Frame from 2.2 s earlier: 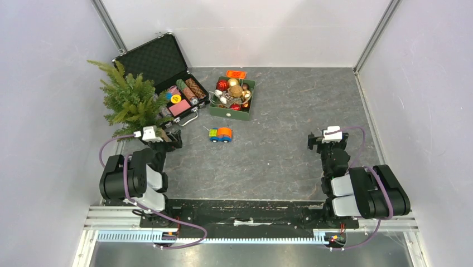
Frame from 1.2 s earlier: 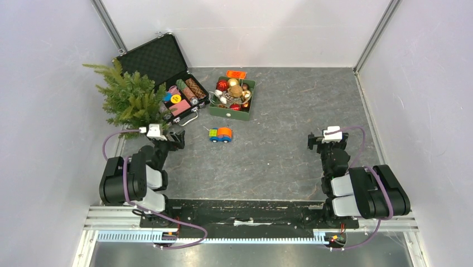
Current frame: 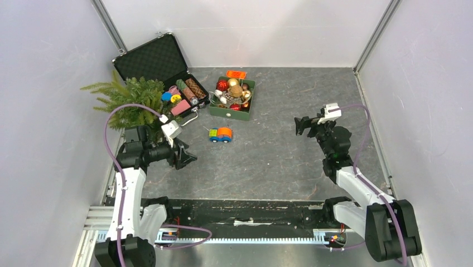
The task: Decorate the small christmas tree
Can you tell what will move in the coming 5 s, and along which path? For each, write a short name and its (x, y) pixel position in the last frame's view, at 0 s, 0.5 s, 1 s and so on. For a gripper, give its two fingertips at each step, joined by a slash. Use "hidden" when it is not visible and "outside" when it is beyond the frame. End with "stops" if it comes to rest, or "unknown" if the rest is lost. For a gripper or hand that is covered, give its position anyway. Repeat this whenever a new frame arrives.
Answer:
green box of ornaments: (232, 99) (232, 99) (232, 99) (233, 99) (235, 100) (244, 118) (247, 124) stops
blue and orange toy truck: (220, 135) (220, 135) (220, 135) (220, 135) (220, 135) (225, 144) (227, 151) stops
wire string lights with clear battery box: (230, 98) (230, 98) (230, 98) (230, 98) (232, 99) (243, 119) (246, 125) (245, 127) (244, 126) (238, 113) (233, 95)
brown twine ball ornament: (236, 91) (236, 91) (236, 91) (236, 91) (238, 92) (245, 108) hidden hidden (246, 117) (247, 120) (249, 123)
left gripper: (197, 158)/(188, 145) (199, 155)/(191, 140) (210, 140)/(204, 125) (227, 121)/(225, 108) (231, 113)/(231, 103) (237, 121)/(239, 112) (239, 127)/(242, 121) (238, 130)/(240, 126) (237, 122)/(238, 119) (236, 93)/(237, 91) (235, 71)/(235, 69)
right gripper: (295, 119)/(313, 117) (280, 120)/(298, 115) (265, 107)/(279, 102) (249, 90)/(257, 88) (250, 100)/(254, 99) (262, 113)/(266, 112) (266, 118)/(270, 117) (266, 119)/(270, 118) (265, 119)/(269, 114) (263, 118)/(270, 100) (246, 114)/(256, 89)

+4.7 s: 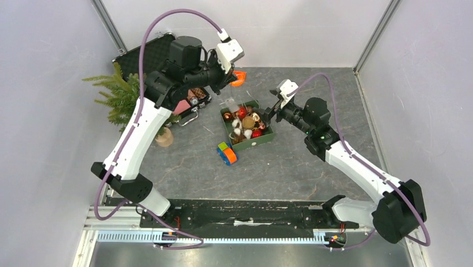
wire string lights with clear battery box: (234, 105) (231, 87) (227, 99) (215, 78) (230, 75) (247, 110) (258, 140) (262, 149) (262, 152) (243, 141) (215, 139)
brown twine ball ornament: (248, 122) (250, 124) (247, 122) (251, 109) (253, 107) stops
left gripper: (236, 78)/(236, 76) (234, 66)/(234, 64) (216, 55)/(215, 53) (201, 57)/(200, 55) (203, 78)/(203, 76) (219, 121)/(218, 119) (239, 146)/(236, 135) (255, 135)/(252, 117) (263, 127)/(262, 117) (232, 83)/(231, 79) (192, 65)/(192, 62)
right gripper: (262, 119)/(271, 91) (236, 111)/(246, 87) (233, 108)/(240, 99) (253, 69)/(255, 66) (279, 28)/(281, 26) (278, 32)/(280, 29) (253, 79)/(254, 76) (248, 95)/(248, 92) (245, 102)/(245, 99) (248, 123)/(255, 101) (250, 132)/(256, 112)

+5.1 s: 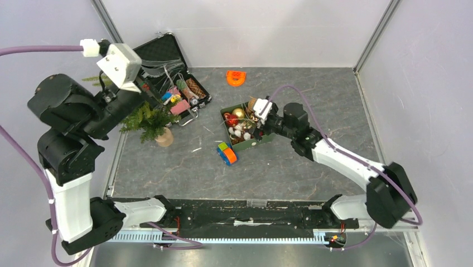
wire string lights with clear battery box: (207, 140) (194, 139) (191, 139) (191, 139) (191, 139) (195, 139) (213, 132) (232, 125) (234, 144) (237, 163) (239, 176)
left gripper: (182, 64)/(181, 61) (156, 60)/(154, 57) (155, 64)/(153, 60) (158, 64)/(156, 60) (159, 65)/(157, 61) (165, 69)/(163, 66) (173, 81)/(172, 78) (175, 96)/(174, 93) (188, 122)/(187, 120) (200, 149)/(200, 146) (209, 166)/(210, 164)
right gripper: (251, 133)/(254, 116) (237, 124)/(241, 112) (241, 123)/(243, 115) (250, 122)/(251, 116) (244, 130)/(246, 124) (246, 117)/(248, 114) (261, 67)/(262, 64) (282, 23)/(284, 20) (275, 58)/(278, 56) (267, 94)/(271, 92) (271, 117)/(274, 115)

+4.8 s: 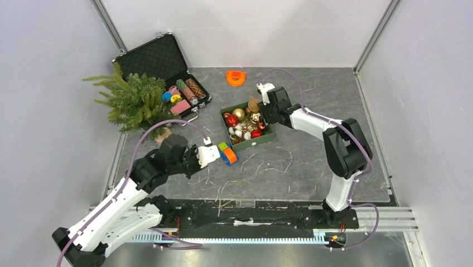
green box of ornaments: (247, 126) (271, 118) (295, 109) (305, 105) stops
blue and orange toy truck: (227, 153) (227, 153) (227, 153) (227, 153) (227, 153) (227, 153) (240, 141) (327, 116) (348, 125) (345, 132) (345, 132)
brown twine ball ornament: (254, 105) (281, 100) (308, 94) (320, 93) stops
right gripper: (262, 118)/(266, 117) (287, 114)/(291, 113) (312, 109)/(317, 109) (322, 101)/(331, 100) (277, 127)/(279, 117) (233, 159)/(228, 144) (240, 148)/(236, 136) (321, 123)/(330, 117) (340, 122)/(357, 121) (279, 143)/(293, 126) (221, 169)/(230, 145)

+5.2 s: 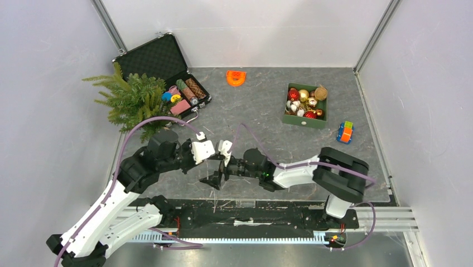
small green christmas tree: (136, 103) (136, 103) (136, 103) (136, 103) (136, 103) (137, 103) (149, 103) (191, 100) (226, 103) stops
wire string lights with clear battery box: (240, 176) (239, 175) (238, 177) (238, 178) (238, 178) (238, 178) (239, 178) (243, 174) (248, 176) stops
left gripper: (207, 162)/(208, 159) (200, 162)/(199, 147) (166, 125)/(153, 112) (142, 68)/(121, 67) (141, 69)/(121, 68) (146, 69)/(131, 68) (151, 73)/(147, 71) (200, 77)/(199, 74) (238, 83)/(237, 78) (244, 98)/(242, 81) (235, 122)/(234, 102)
right gripper: (200, 181)/(207, 157) (203, 169)/(205, 165) (214, 163)/(215, 160) (218, 164)/(220, 162) (220, 167)/(222, 165) (220, 168)/(222, 166) (223, 167)/(225, 164) (239, 150)/(241, 148) (255, 153)/(256, 150) (248, 157)/(249, 154) (239, 154)/(240, 151)

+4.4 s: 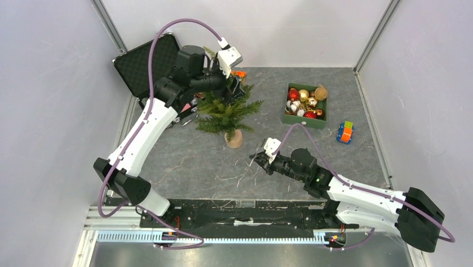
wire string lights with clear battery box: (248, 176) (250, 173) (251, 170) (251, 167) (248, 164) (241, 160) (211, 157) (169, 156) (163, 156) (141, 140) (125, 137)
left gripper: (245, 94)/(243, 78) (236, 118)/(235, 99) (228, 142)/(227, 121) (226, 162)/(225, 138) (235, 153)/(234, 144) (204, 133)/(203, 130) (145, 100)/(143, 98) (90, 82)/(87, 82) (80, 81)/(77, 80) (39, 49)/(35, 47) (5, 56)/(2, 55)
right gripper: (249, 157)/(251, 155) (240, 154)/(241, 151) (232, 151)/(232, 148) (220, 148)/(220, 145) (214, 144)/(214, 141) (213, 140)/(214, 136) (201, 164)/(204, 158) (210, 195)/(218, 176) (238, 204)/(240, 191) (229, 206)/(229, 193) (193, 195)/(195, 191)

